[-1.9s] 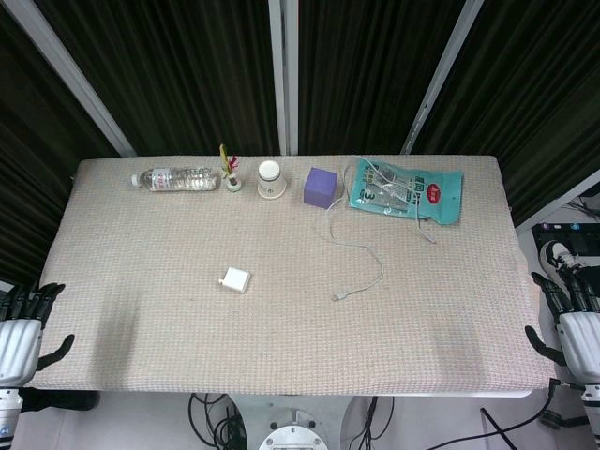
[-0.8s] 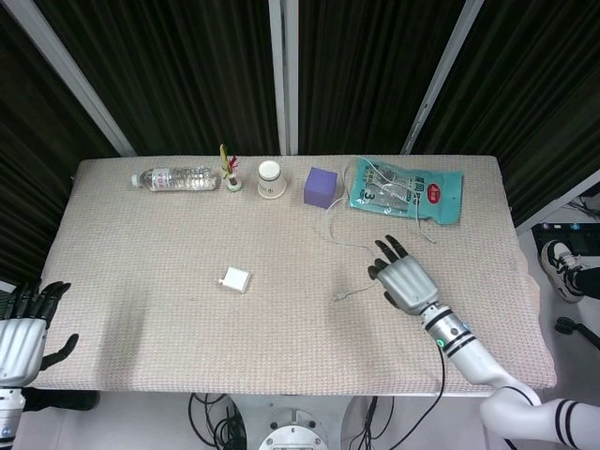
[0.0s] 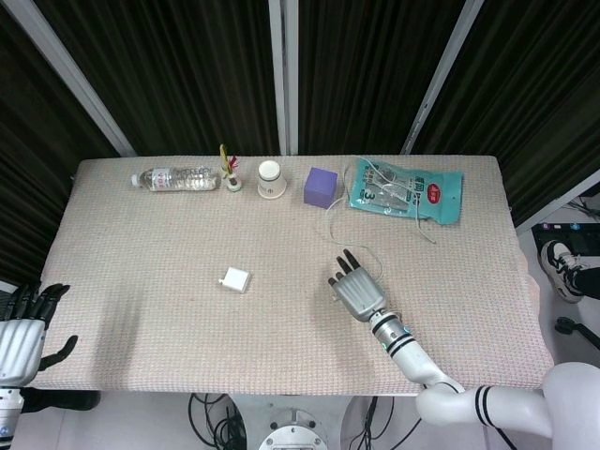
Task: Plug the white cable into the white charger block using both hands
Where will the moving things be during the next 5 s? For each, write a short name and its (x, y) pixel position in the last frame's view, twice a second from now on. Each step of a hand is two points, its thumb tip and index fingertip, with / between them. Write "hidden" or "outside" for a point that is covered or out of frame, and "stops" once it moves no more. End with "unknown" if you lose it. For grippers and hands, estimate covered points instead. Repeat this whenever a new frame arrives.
white charger block: (235, 279) (235, 279) (235, 279) (235, 279) (235, 279) (235, 279) (235, 279) (236, 279) (238, 278) (241, 270) (249, 256)
white cable: (367, 222) (367, 222) (366, 222) (367, 220) (375, 212) (381, 209) (383, 210) (384, 210) (384, 211) (377, 211) (364, 212)
left hand: (75, 337)/(68, 287) (76, 337)/(69, 286) (76, 336)/(71, 285) (92, 327)/(91, 278) (154, 300)/(169, 255) (202, 293)/(222, 258) (222, 292)/(240, 263) (229, 290)/(243, 264) (232, 289)/(243, 265) (236, 282)/(245, 258) (245, 270)/(252, 244)
right hand: (341, 296)/(331, 283) (341, 297)/(331, 285) (340, 297)/(331, 286) (347, 288)/(339, 278) (378, 258)/(373, 248) (396, 251)/(392, 242) (401, 253)/(398, 243) (404, 254)/(401, 245) (406, 255)/(402, 246) (386, 258)/(382, 249) (342, 261)/(338, 252)

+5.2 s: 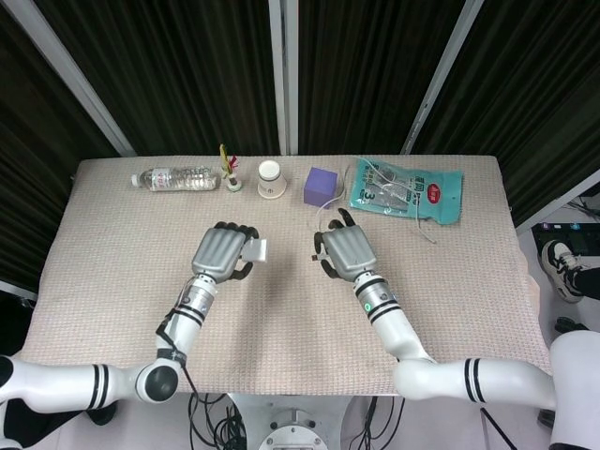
white charger block: (253, 249) (265, 249) (272, 250) (272, 250) (272, 249) (272, 247) (271, 247) (271, 247) (267, 249) (261, 251) (236, 261)
white cable: (358, 213) (352, 212) (351, 212) (350, 212) (349, 212) (349, 212) (348, 212) (348, 212) (346, 213) (344, 215) (340, 218)
left hand: (250, 264)/(257, 238) (262, 263)/(268, 236) (268, 265)/(275, 237) (269, 264)/(276, 237) (269, 263)/(275, 235) (270, 261)/(275, 234) (269, 261)/(274, 234) (270, 262)/(274, 235) (267, 264)/(272, 236) (262, 265)/(267, 238) (236, 274)/(244, 248)
right hand: (322, 262)/(318, 252) (307, 257)/(303, 248) (298, 257)/(295, 247) (295, 256)/(292, 247) (293, 255)/(290, 246) (291, 254)/(288, 245) (289, 253)/(286, 244) (288, 253)/(285, 244) (293, 256)/(289, 230) (302, 260)/(296, 207) (357, 252)/(353, 195)

